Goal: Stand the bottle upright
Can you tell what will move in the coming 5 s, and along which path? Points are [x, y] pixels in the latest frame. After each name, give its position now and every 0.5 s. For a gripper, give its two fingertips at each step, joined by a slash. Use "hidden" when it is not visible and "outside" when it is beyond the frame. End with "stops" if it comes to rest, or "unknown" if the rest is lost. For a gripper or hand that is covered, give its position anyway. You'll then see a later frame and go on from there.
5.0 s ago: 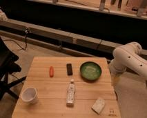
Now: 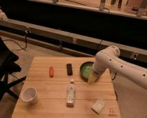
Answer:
robot's right gripper: [90, 83]/[96, 69] [88, 82]/[95, 70] [85, 82]/[94, 70] [82, 82]/[92, 71] [79, 82]/[91, 72] [76, 82]/[88, 73] [73, 81]/[86, 73] [71, 82]/[84, 74] [70, 83]/[83, 76] [69, 83]/[83, 77] [69, 83]/[83, 77]

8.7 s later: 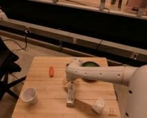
clear plastic bottle: [71, 94] [71, 94] [71, 95] [71, 94] [71, 91] [71, 89] [71, 86] [71, 83] [71, 80] [71, 78] [71, 75]
robot's right gripper: [64, 83]/[77, 77] [65, 83]/[78, 78] [68, 82]/[75, 80] [70, 81]/[70, 80] [71, 78]/[72, 77] [70, 75]/[71, 75] [70, 71]/[71, 71] [69, 69]/[70, 68] [69, 67]/[70, 67] [68, 66]/[69, 65] [66, 64]/[67, 63]

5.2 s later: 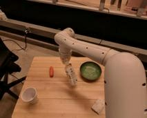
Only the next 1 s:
clear plastic bottle: [71, 74] [70, 70] [70, 70]
robot's right gripper: [67, 63]/[67, 62] [65, 60]/[66, 60] [65, 60]/[66, 59]

